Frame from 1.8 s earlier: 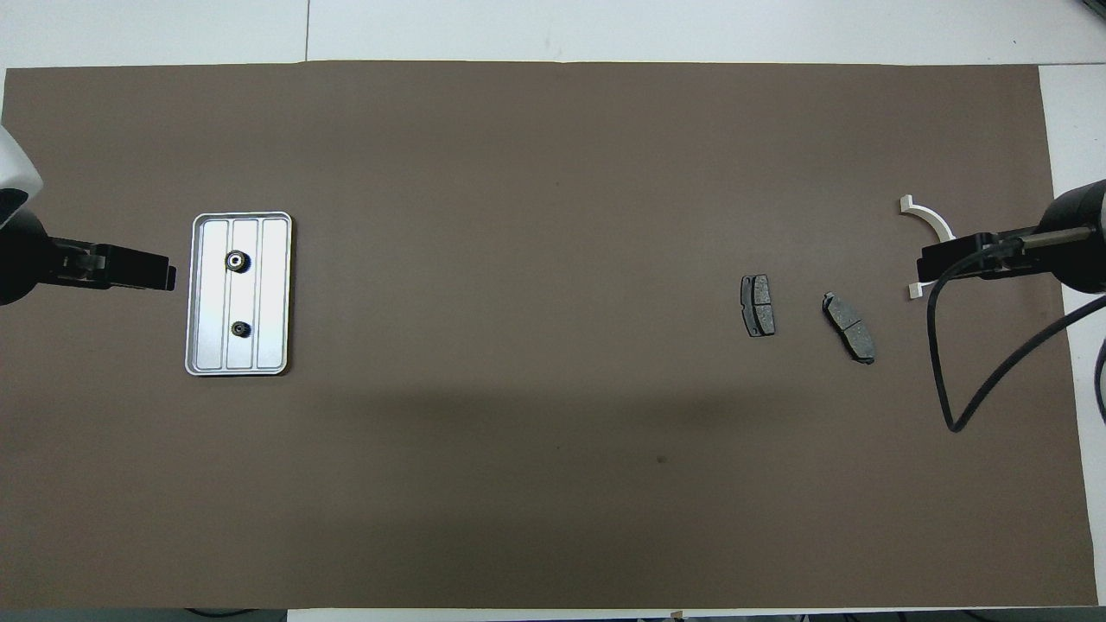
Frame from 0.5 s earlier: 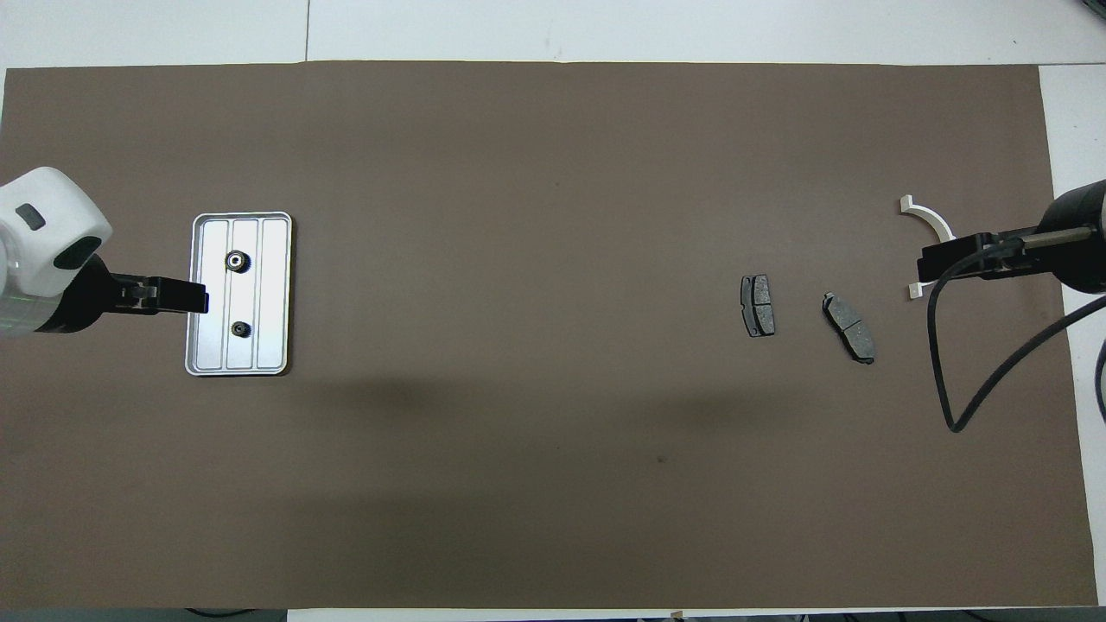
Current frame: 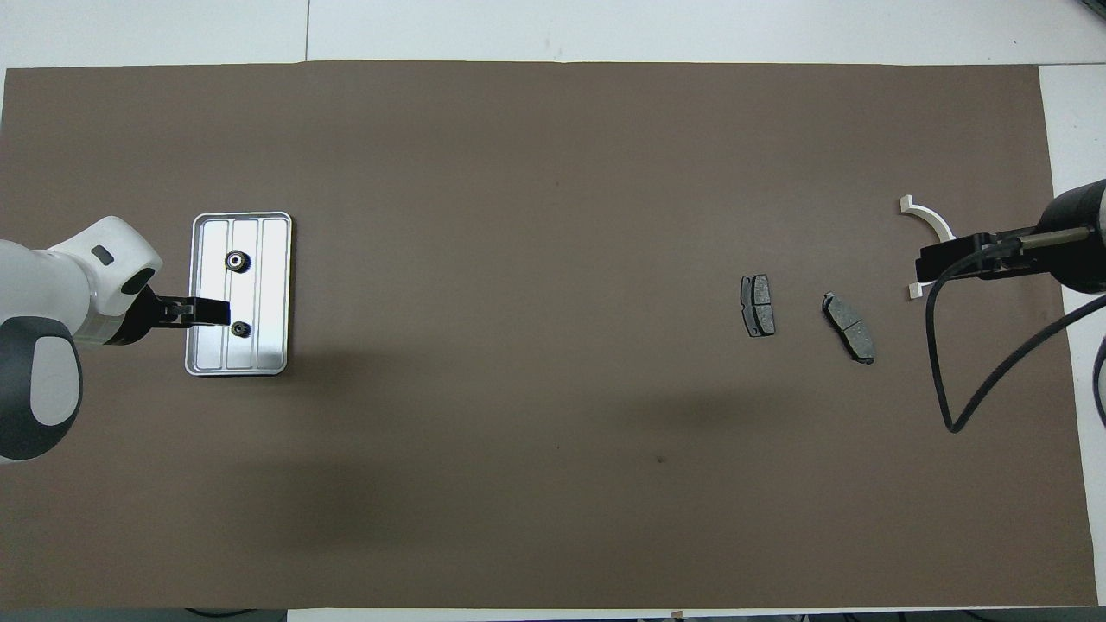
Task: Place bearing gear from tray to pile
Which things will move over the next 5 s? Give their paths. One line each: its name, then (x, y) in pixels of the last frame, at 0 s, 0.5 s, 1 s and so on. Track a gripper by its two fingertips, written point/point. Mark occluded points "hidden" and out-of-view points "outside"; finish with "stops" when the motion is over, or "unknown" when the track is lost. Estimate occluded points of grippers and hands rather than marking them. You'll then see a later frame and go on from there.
small black bearing gear: (240, 328) (240, 328) hidden hidden hidden (240, 328) (229, 302) (354, 264) hidden hidden hidden
robot's left gripper: (220, 314)/(151, 317) (239, 318)/(175, 320) (253, 326)/(191, 328) (262, 328)/(202, 331) (263, 326)/(210, 328) (247, 323)/(231, 324) (228, 301)/(212, 302) (326, 267)/(308, 270) (484, 305)/(467, 309) (515, 301)/(500, 306) (517, 309)/(502, 313)
robot's right gripper: (1019, 262)/(924, 269) (1019, 262)/(924, 269) (1020, 262)/(925, 269) (1021, 262)/(927, 269) (1024, 262)/(929, 269) (1015, 269)/(922, 274) (974, 269)/(888, 270) (932, 265)/(854, 263) (884, 249)/(813, 249) stops

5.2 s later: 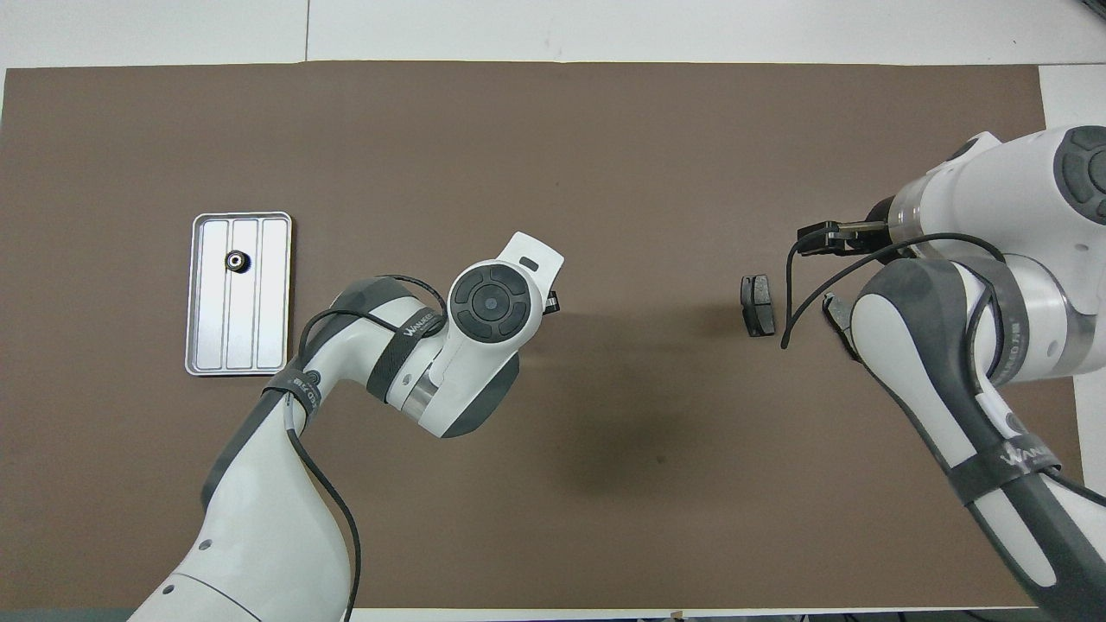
larger black bearing gear with silver centre: (237, 261) (237, 261) (237, 261) (237, 261) (237, 261) (237, 261) (237, 261) (237, 261) (236, 260) (231, 246) (217, 206)
robot's left gripper: (517, 311)/(502, 315) (518, 312)/(503, 316) (519, 292)/(471, 305) (322, 223)/(249, 236) (198, 228)/(129, 231) (240, 242)/(178, 244) (258, 255)/(198, 255) (258, 259)/(204, 260) (246, 259)/(224, 259) (216, 223)/(192, 224) (226, 208)/(201, 210)
robot's right gripper: (877, 247)/(807, 246) (877, 247)/(807, 246) (877, 247)/(807, 246) (843, 256)/(773, 250) (712, 307)/(645, 286) (637, 337)/(570, 314) (599, 319)/(534, 295) (570, 328)/(513, 306) (547, 326)/(493, 300) (543, 330)/(490, 306) (537, 325)/(499, 307)

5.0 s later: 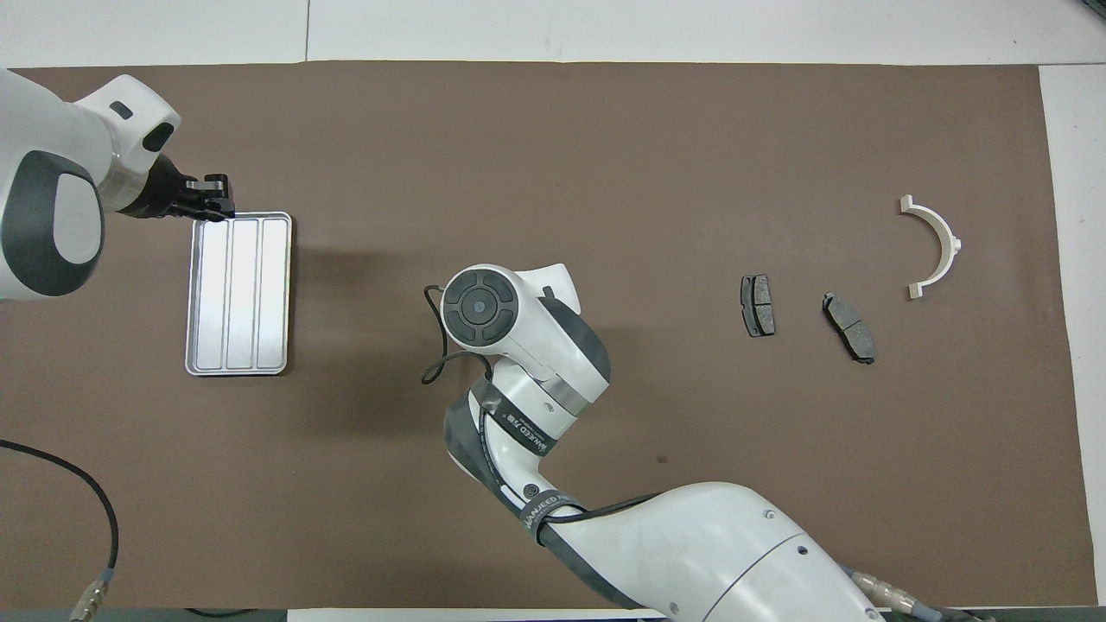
larger black bearing gear with silver centre: (216, 206) (228, 206) (236, 212) (237, 213) (239, 216) (274, 218) (393, 231) hidden hidden hidden hidden
robot's left gripper: (223, 208)/(198, 210) (237, 209)/(212, 212) (243, 215)/(219, 218) (244, 215)/(220, 218) (246, 218)/(222, 221) (257, 218)/(233, 221) (388, 236)/(365, 241) (496, 289)/(472, 295) (524, 291)/(502, 296) (523, 294)/(502, 299) (522, 299)/(500, 304)
robot's right gripper: (537, 325)/(499, 307) (526, 318)/(513, 311) (534, 315)/(520, 309) (628, 256)/(611, 252) (776, 217)/(756, 218) (870, 202)/(851, 206) (866, 221)/(850, 223) (855, 220)/(840, 222) (856, 219)/(839, 222) (881, 210)/(822, 220) (895, 208)/(829, 223)

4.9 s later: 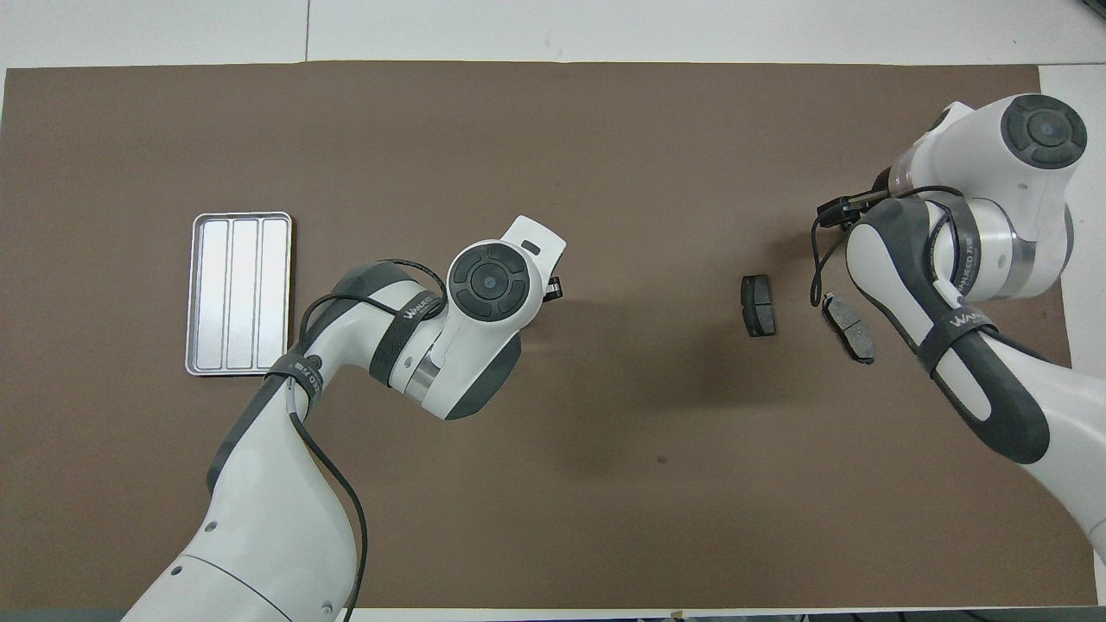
robot's left gripper: (522, 299)/(501, 304) (526, 294)/(480, 305) (373, 201)/(302, 221) (184, 205)/(109, 213) (201, 208)/(128, 214) (203, 210)/(130, 217) (197, 210)/(124, 217) (192, 208)/(119, 215) (195, 208)/(122, 216) (196, 209)/(124, 216) (185, 210)/(106, 216)
robot's right gripper: (894, 208)/(830, 221) (893, 219)/(822, 232) (789, 261)/(713, 252) (638, 326)/(570, 302) (593, 334)/(529, 313) (558, 333)/(500, 314) (549, 325)/(492, 305) (545, 316)/(489, 298) (546, 319)/(491, 302) (535, 316)/(499, 305) (527, 312)/(507, 306)

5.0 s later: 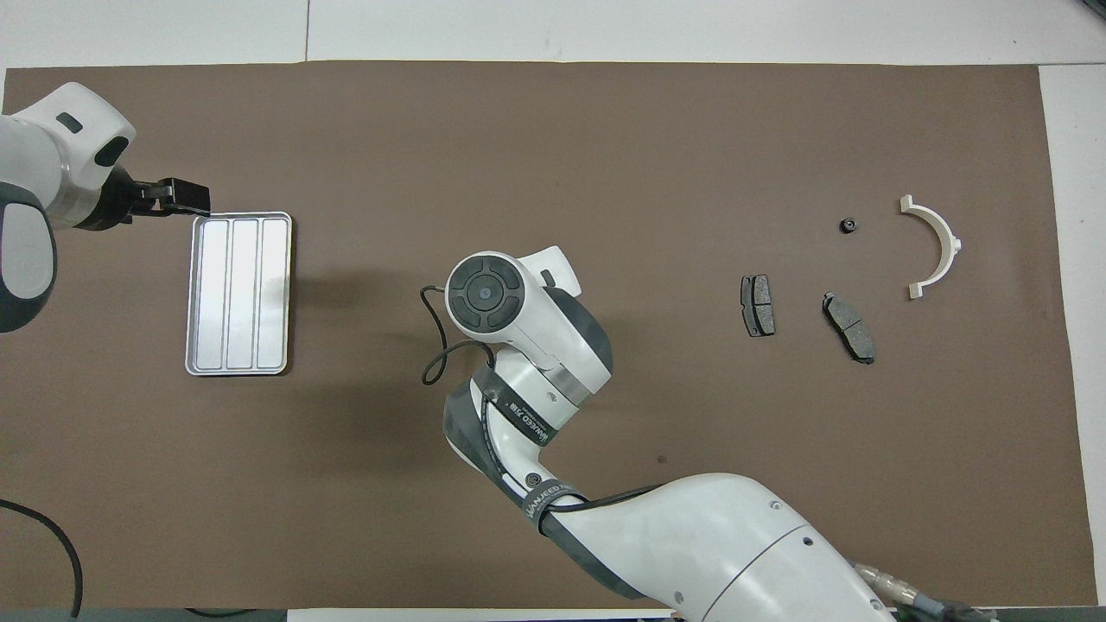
robot's left gripper: (188, 207)/(110, 213) (145, 310)/(53, 316) (167, 284)/(72, 286) stops
robot's right gripper: (526, 312)/(507, 306) (551, 296)/(531, 290) (655, 247)/(631, 243) (777, 219)/(750, 220) (812, 211)/(788, 214) (805, 211)/(783, 214) (789, 213)/(768, 216) (795, 212)/(758, 217) (812, 208)/(752, 215) (830, 202)/(767, 209) (839, 201)/(776, 207)

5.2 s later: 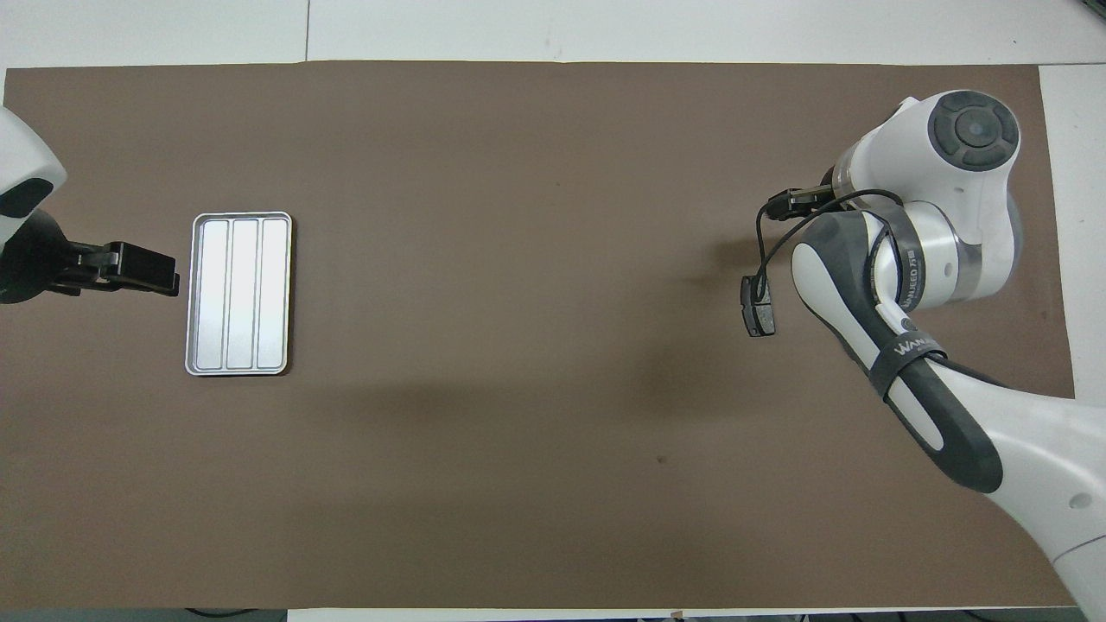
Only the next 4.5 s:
robot's right gripper: (851, 207)/(786, 213) (945, 232)/(860, 239) (994, 292)/(900, 295) (999, 300)/(904, 303) (999, 287)/(905, 290) stops

